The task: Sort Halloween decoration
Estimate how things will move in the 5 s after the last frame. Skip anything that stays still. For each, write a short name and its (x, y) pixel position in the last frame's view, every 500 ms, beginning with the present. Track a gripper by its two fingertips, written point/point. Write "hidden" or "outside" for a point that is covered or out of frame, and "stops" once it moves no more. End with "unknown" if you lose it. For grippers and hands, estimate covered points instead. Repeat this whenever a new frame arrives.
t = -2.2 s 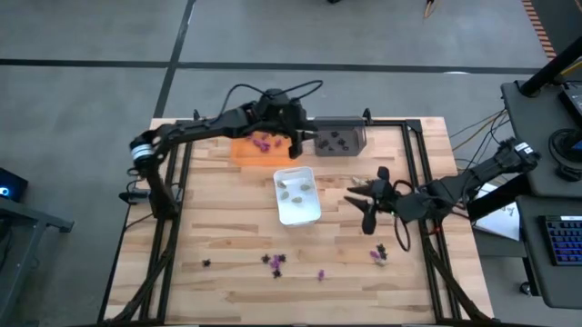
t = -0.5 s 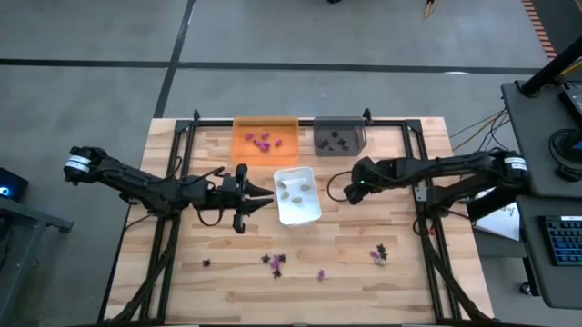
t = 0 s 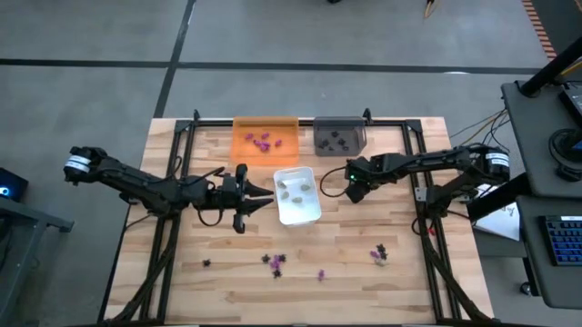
robot's left gripper: (274, 194)/(274, 200) (274, 194)/(274, 200) (274, 195)/(274, 200) (274, 195)/(274, 200) (274, 195)/(274, 200) (274, 195)/(274, 200) (272, 206)/(272, 211) (283, 234)/(282, 239) (288, 241)/(287, 247) stops
robot's right gripper: (362, 185)/(366, 182) (361, 189)/(365, 185) (359, 187)/(362, 183) (359, 185)/(360, 184) (358, 184)/(358, 184) (348, 191)/(348, 191) (324, 222)/(324, 222) (317, 241)/(317, 241) (306, 250)/(306, 246) (305, 250)/(305, 241) (301, 250)/(302, 241)

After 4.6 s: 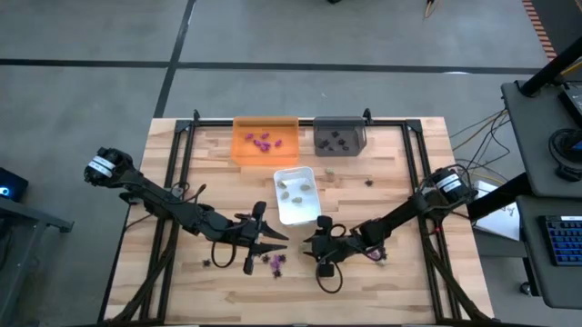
beige toy decoration: (303, 245) (303, 245) (301, 247) (298, 239) hidden hidden hidden (306, 210) stops
robot's left gripper: (288, 241)/(287, 247) (288, 241)/(287, 247) (288, 241)/(287, 247) (288, 241)/(287, 247) (288, 240)/(287, 246) (288, 239)/(287, 245) (286, 240)/(286, 246) (255, 251)/(256, 255) (213, 272)/(215, 277) (206, 258)/(208, 267) (206, 258)/(207, 266)
robot's right gripper: (304, 251)/(304, 242) (300, 250)/(300, 242) (300, 250)/(300, 246) (297, 240)/(297, 236) (294, 192)/(296, 188) (295, 192)/(300, 183) (296, 199)/(300, 189) (308, 202)/(313, 191) (313, 207)/(317, 196) stops

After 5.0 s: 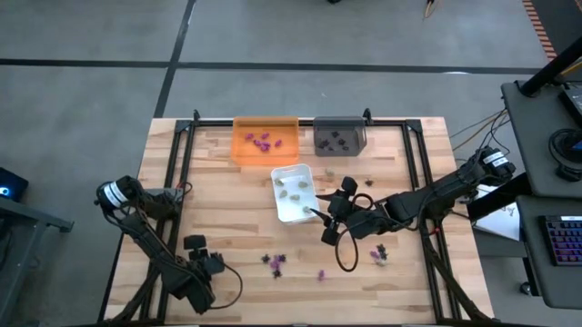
black toy spider: hidden hidden hidden hidden (258, 257) (271, 259) (280, 259) (283, 258) (285, 248) (289, 216) (295, 193)
robot's left gripper: (206, 257)/(207, 265) (207, 260)/(208, 265) (208, 262)/(208, 262) (225, 259)/(225, 259) (258, 259)/(258, 259) (277, 259)/(277, 259) (282, 258)/(282, 258) (284, 258)/(284, 258) (282, 251)/(284, 262) (278, 243)/(281, 255) (277, 239)/(280, 251)
robot's right gripper: (312, 208)/(316, 197) (312, 208)/(316, 197) (312, 208)/(316, 197) (311, 218)/(314, 206) (286, 253)/(283, 241) (286, 265)/(282, 254) (285, 262)/(282, 254) (284, 259)/(284, 259) (283, 254)/(282, 254) (286, 222)/(286, 221) (301, 169)/(302, 169)

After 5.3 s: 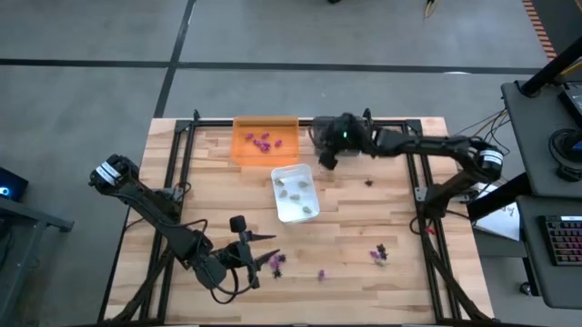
robot's left gripper: (276, 237)/(279, 249) (276, 234)/(280, 245) (276, 233)/(279, 245) (277, 231)/(280, 242) (277, 230)/(281, 241) (277, 230)/(281, 241) (278, 229)/(281, 240) (279, 223)/(283, 235) stops
robot's right gripper: (320, 141)/(320, 140) (338, 126)/(339, 126) (335, 135)/(338, 131) (333, 138)/(336, 134) (336, 159)/(337, 156) (339, 193)/(339, 190) (360, 218)/(361, 216) (372, 193)/(374, 191) (371, 186)/(375, 183) stops

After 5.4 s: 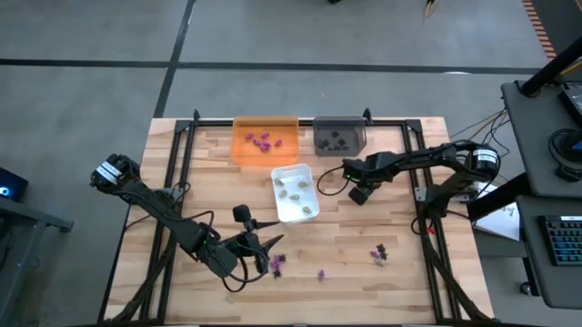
black toy spider: hidden hidden hidden (326, 157) (333, 138) hidden hidden hidden hidden (344, 137) (344, 137)
robot's left gripper: (280, 222)/(283, 233) (280, 222)/(284, 233) (284, 229)/(287, 241) (295, 225)/(296, 237) (298, 197)/(301, 208) (296, 184)/(300, 195) (298, 182)/(301, 192) (298, 182)/(301, 192) (298, 184)/(301, 195) stops
robot's right gripper: (366, 186)/(370, 181) (368, 182)/(368, 182) (356, 179)/(356, 179) (329, 162)/(329, 162) (330, 135)/(330, 135) (343, 133)/(343, 133) (340, 135)/(344, 133) (337, 133)/(342, 130) (322, 159)/(325, 154) (324, 174)/(326, 168) (337, 183)/(338, 179)

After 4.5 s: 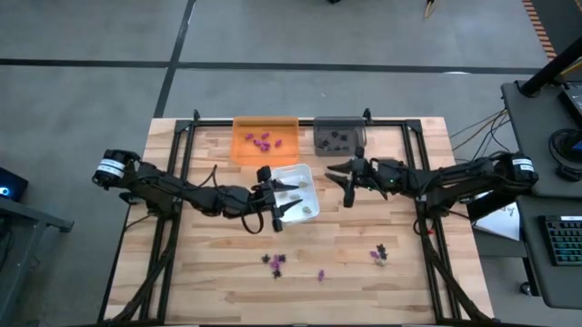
beige toy decoration: (329, 173) (329, 173) (329, 173) (329, 173) (329, 173) (329, 173) (328, 174) (326, 173) (321, 171) (317, 173) (316, 174)
robot's left gripper: (300, 188)/(302, 199) (300, 188)/(302, 199) (300, 188)/(303, 199) (300, 189)/(302, 199) (300, 189)/(302, 199) (300, 189)/(302, 200) (300, 189)/(302, 200) (300, 191)/(302, 202) (296, 191)/(298, 203) (290, 191)/(292, 202) (289, 194)/(292, 205)
robot's right gripper: (324, 174)/(326, 168) (337, 183)/(338, 179) (341, 176)/(344, 172) (331, 180)/(336, 173) (326, 177)/(332, 169) (327, 175)/(332, 168) (327, 175)/(329, 172) (327, 174)/(328, 173) (322, 172)/(322, 171) (316, 174)/(316, 173) (316, 177)/(316, 176)

